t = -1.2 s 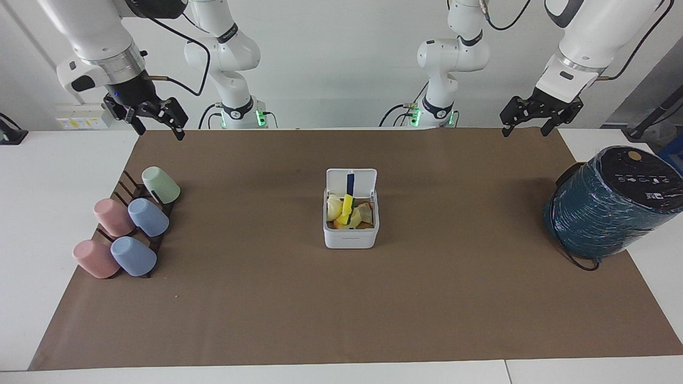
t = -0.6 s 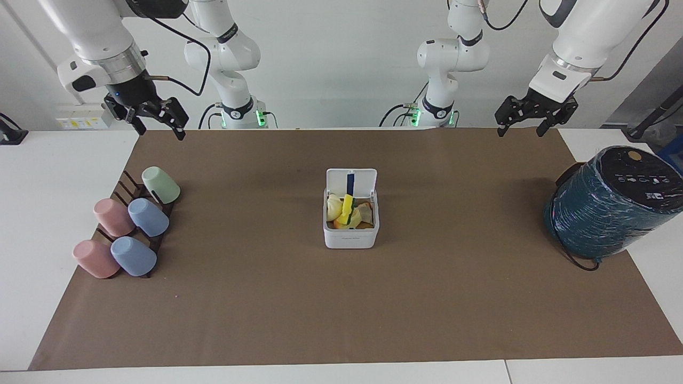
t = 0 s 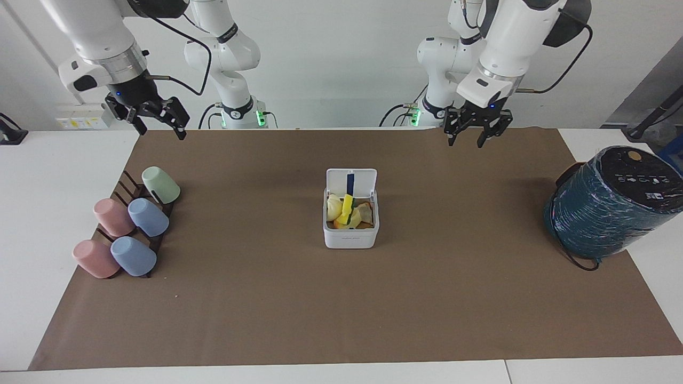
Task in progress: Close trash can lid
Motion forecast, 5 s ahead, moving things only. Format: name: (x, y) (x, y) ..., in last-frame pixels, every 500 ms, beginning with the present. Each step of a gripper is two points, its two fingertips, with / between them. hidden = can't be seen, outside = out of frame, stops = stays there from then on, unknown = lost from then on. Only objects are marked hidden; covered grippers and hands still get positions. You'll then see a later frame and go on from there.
white trash can lid: (351, 182) (351, 182) (351, 182) (351, 186) (350, 197) (350, 205) stops
robot's left gripper: (454, 143)/(483, 144) (412, 150)/(414, 150) (370, 162)/(371, 162) (358, 179)/(358, 179) (356, 198)/(356, 198) (348, 215)/(348, 215) (347, 213)/(348, 213) (380, 181)/(381, 181) (450, 184)/(477, 186) (513, 162)/(551, 164) (533, 144)/(572, 144)

